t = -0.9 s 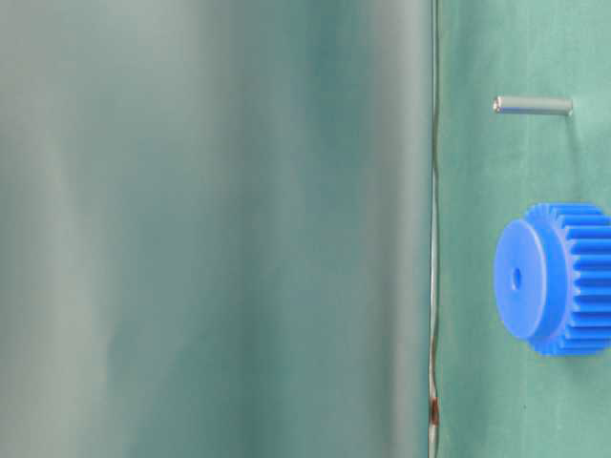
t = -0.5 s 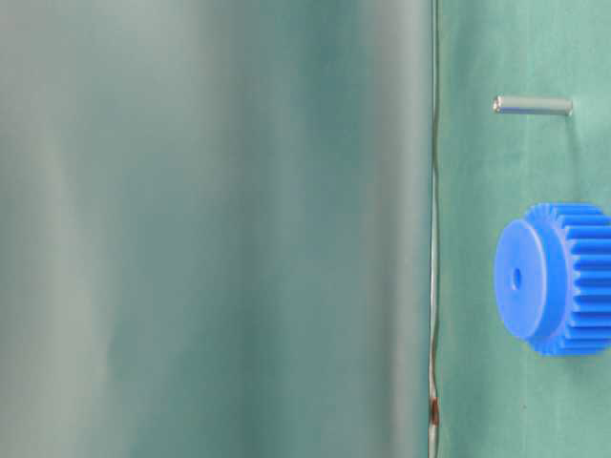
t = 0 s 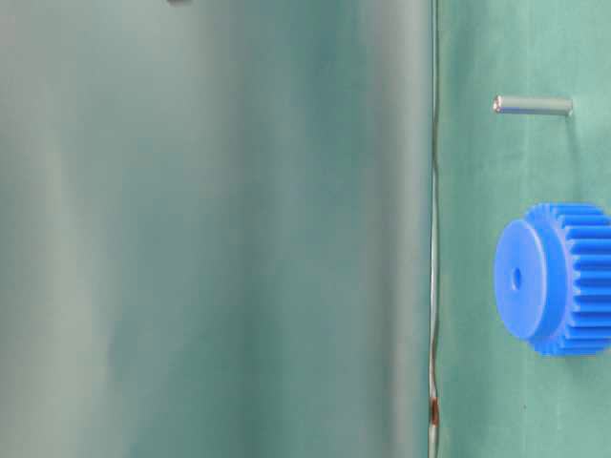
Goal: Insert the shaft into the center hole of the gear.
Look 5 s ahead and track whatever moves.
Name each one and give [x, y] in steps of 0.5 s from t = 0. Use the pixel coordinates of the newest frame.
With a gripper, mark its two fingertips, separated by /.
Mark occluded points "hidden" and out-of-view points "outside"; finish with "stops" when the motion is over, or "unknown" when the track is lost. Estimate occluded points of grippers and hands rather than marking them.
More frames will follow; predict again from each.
silver metal shaft: [533, 105] [533, 105] [533, 105] [532, 105] [529, 108] [480, 110] [454, 131] [451, 238] [447, 272] [479, 280] [484, 280]
black robot gripper: outside [409, 95]/[376, 104] [501, 108]/[461, 111] [526, 105]/[489, 108] [518, 107]/[499, 106] [468, 107]/[452, 106] [443, 126]/[427, 125] [438, 234]/[422, 232] [435, 269]/[419, 265] [468, 281]/[453, 277] [474, 281]/[458, 277]

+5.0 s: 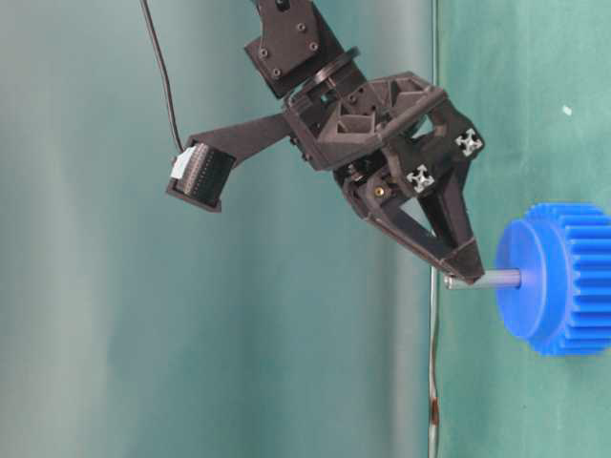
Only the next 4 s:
silver metal shaft: [485, 280] [472, 282] [506, 279] [521, 279] [535, 279] stops
black robot gripper: [475, 281]/[458, 277] [459, 282]/[444, 279] [498, 278]/[481, 275] [512, 277]/[496, 274] [521, 279]/[485, 268] [475, 283]/[437, 271] [402, 277]/[371, 268] [268, 167]/[256, 171] [196, 35]/[188, 37]

